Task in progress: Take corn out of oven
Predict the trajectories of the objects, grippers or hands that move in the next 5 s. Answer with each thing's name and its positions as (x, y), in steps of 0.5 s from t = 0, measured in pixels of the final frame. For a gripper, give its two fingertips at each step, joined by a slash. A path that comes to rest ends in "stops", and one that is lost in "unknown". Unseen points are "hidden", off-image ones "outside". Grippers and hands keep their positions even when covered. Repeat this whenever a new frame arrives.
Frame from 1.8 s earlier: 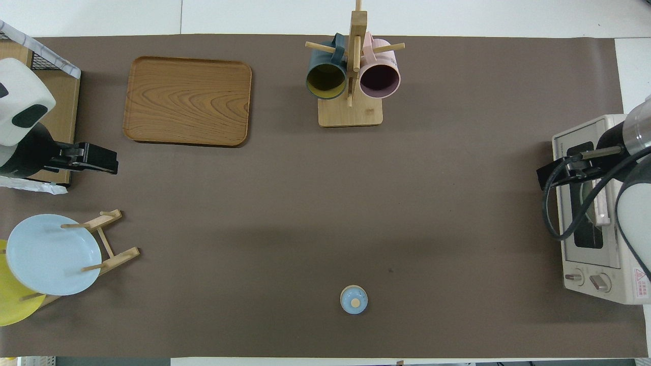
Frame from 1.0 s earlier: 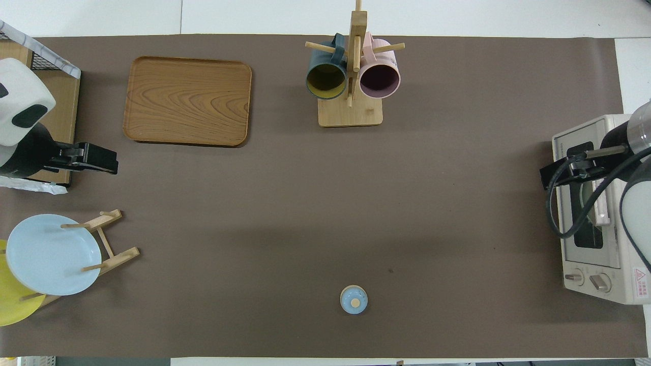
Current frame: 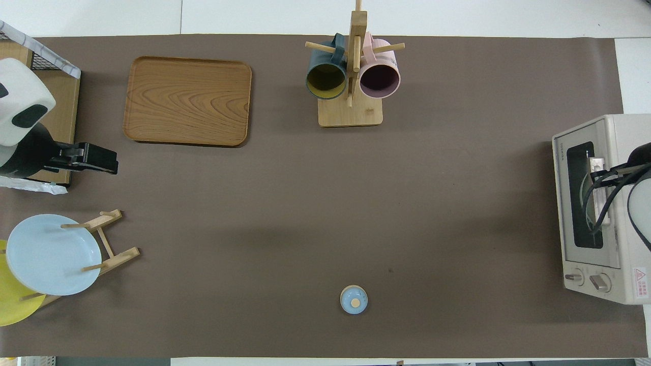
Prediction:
toaster oven door: (587, 192) (587, 192) (586, 192) (578, 193) (565, 194) (552, 196) (533, 199) stops
robot's right gripper: (598, 182)/(597, 182) (593, 185)/(593, 185) (592, 185)/(592, 185) (573, 185)/(573, 185) (545, 186)/(544, 186) (517, 187)/(517, 187) (495, 186)/(495, 186) (485, 186)/(485, 186) (487, 173)/(486, 174) (541, 185)/(526, 186) (547, 199)/(533, 199)

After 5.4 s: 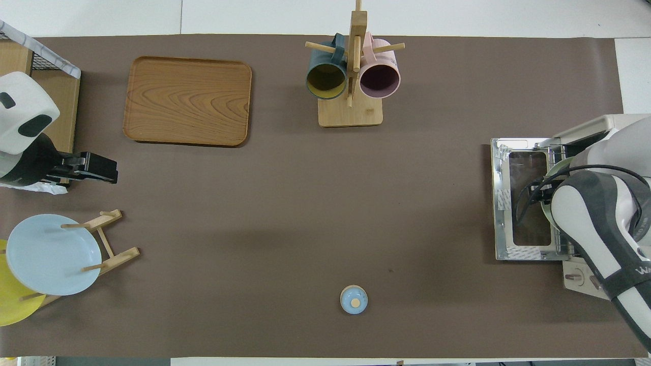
light green plate: (580, 198) (575, 195) hidden (472, 213) (384, 228) (348, 229) (317, 229) stops
yellow corn cob: hidden hidden hidden (478, 211) (393, 229) (356, 231) (324, 231) (320, 229) stops
robot's left gripper: (111, 175)/(57, 175) (109, 173)/(55, 173) (109, 172)/(55, 172) (104, 171)/(50, 172) (90, 163)/(36, 166) (81, 163)/(27, 167) (79, 167)/(26, 168) (80, 167)/(27, 168) (130, 170)/(83, 165) (230, 187)/(189, 174) (312, 200)/(275, 188)
robot's right gripper: (542, 202)/(529, 202) (537, 202)/(535, 202) (498, 206)/(496, 206) (431, 221)/(430, 221) (344, 227)/(343, 227) (283, 227)/(282, 227) (280, 227)/(279, 227) (277, 217)/(262, 215) (339, 177)/(318, 173) (408, 176)/(380, 173) (496, 166)/(442, 161)

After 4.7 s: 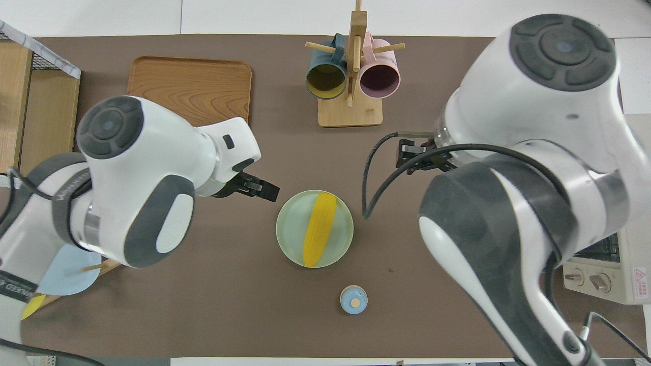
yellow corn cob: (319, 229) (319, 229) (319, 229) (319, 229) (319, 229) (319, 229) (292, 209) (227, 154) (203, 115) (205, 107) (207, 103)
robot's left gripper: (269, 191)/(229, 178) (324, 204)/(288, 194) (326, 206)/(291, 199) (332, 213)/(297, 205) (337, 225)/(303, 216) (326, 220)/(306, 215) (300, 194)/(278, 191) (243, 144)/(220, 145) (216, 104)/(195, 106) (216, 96)/(197, 98) (218, 96)/(199, 97)
robot's right gripper: (455, 172)/(413, 169) (509, 166)/(454, 159) (556, 169)/(498, 160) (568, 169)/(509, 159) (604, 177)/(542, 168) (617, 179)/(556, 167) (614, 184)/(552, 174) (607, 184)/(546, 182) (601, 185)/(541, 182) (597, 189)/(538, 186) (518, 196)/(490, 197)

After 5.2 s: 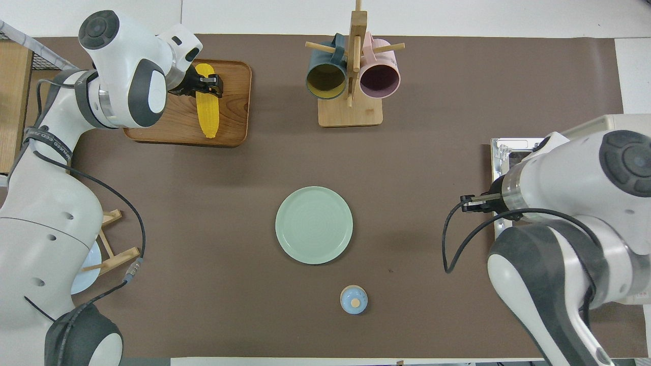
toaster oven door: (528, 199) (528, 199) (528, 199) (528, 199) (537, 198) (562, 194) (582, 192) stops
robot's left gripper: (217, 92)/(198, 93) (222, 89)/(190, 91) (202, 82)/(166, 84) (138, 96)/(94, 100) (100, 150)/(47, 153) (108, 179)/(56, 182) (100, 170)/(46, 173) stops
robot's right gripper: (480, 206)/(471, 207) (464, 215)/(464, 215) (483, 232)/(483, 231) (490, 233)/(490, 233) (509, 221)/(508, 221) (568, 206)/(568, 206) (608, 210)/(608, 210) (619, 204)/(618, 204) (576, 181)/(574, 181) (589, 178)/(550, 185) (591, 177)/(535, 190)

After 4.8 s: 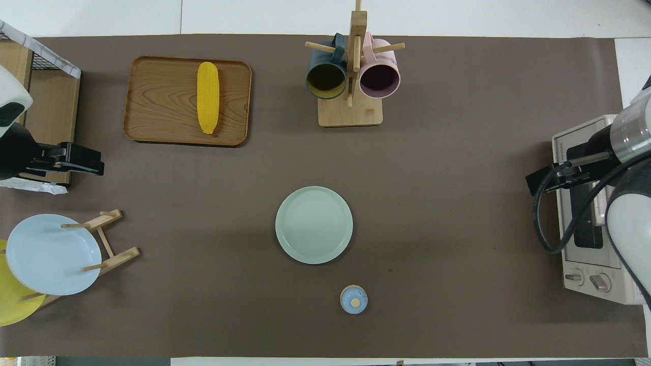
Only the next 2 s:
robot's right gripper: (589, 175)/(533, 188) (602, 178)/(545, 188) (620, 180)/(561, 185) (636, 181)/(577, 184) (636, 181)/(577, 185)

